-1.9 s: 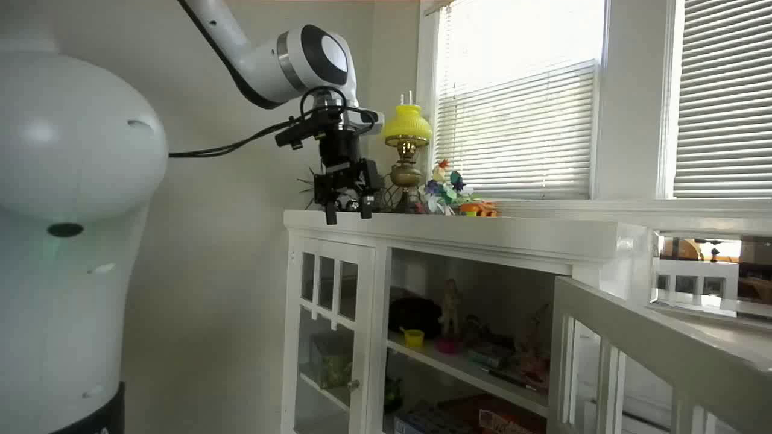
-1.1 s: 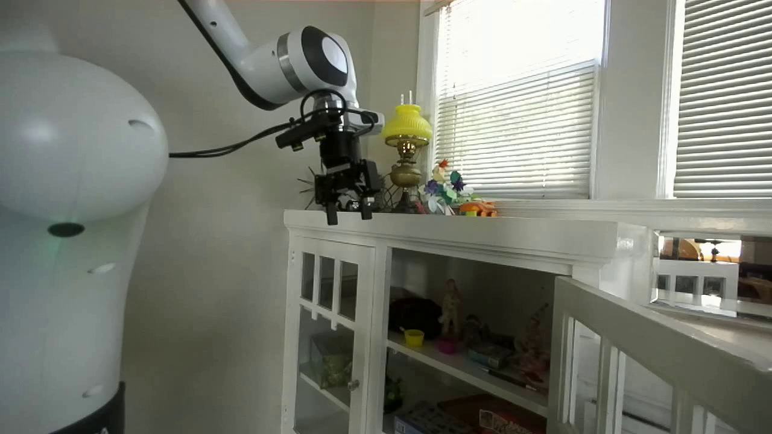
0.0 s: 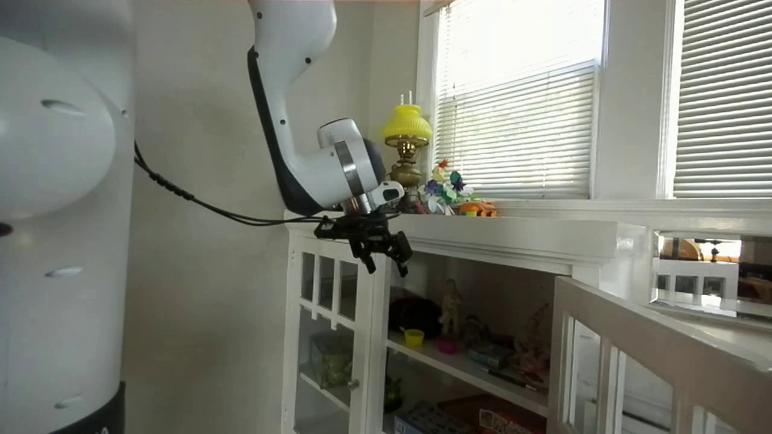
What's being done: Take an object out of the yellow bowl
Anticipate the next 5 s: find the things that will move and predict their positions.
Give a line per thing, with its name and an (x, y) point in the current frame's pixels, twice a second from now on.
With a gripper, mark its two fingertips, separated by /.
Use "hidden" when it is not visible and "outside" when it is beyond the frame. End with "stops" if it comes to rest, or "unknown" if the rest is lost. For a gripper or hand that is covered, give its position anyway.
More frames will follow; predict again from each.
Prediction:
gripper: (403, 275)/(373, 272) (402, 270)/(376, 270) (401, 277)/(376, 276) (404, 300)/(381, 296) (404, 318)/(382, 312) (408, 323)/(386, 317) (412, 326)/(390, 320) (410, 329)/(394, 325) (406, 328)/(402, 327) (408, 327)/(406, 326) (401, 318)/(398, 317)

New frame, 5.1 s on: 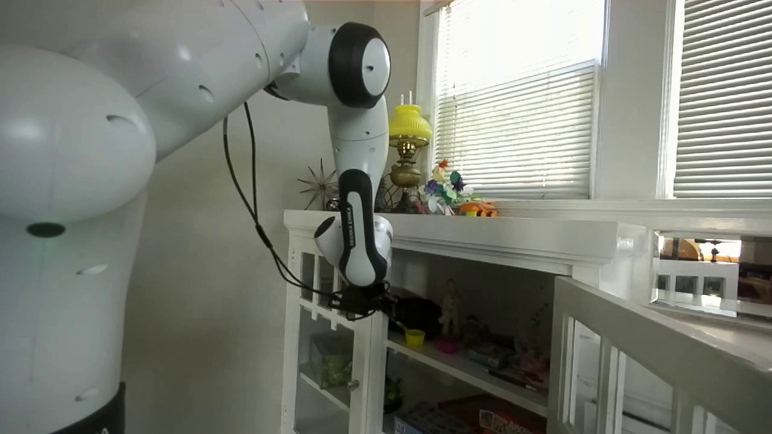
gripper: (396, 318)/(394, 317) (415, 320)/(412, 320) (412, 329)/(410, 329) (427, 339)/(425, 339) (440, 340)/(438, 339) (449, 342)/(447, 341) (442, 344)/(440, 343) (439, 344)/(436, 343) (447, 349)/(437, 345) (428, 328)/(406, 323) (397, 314)/(370, 315)

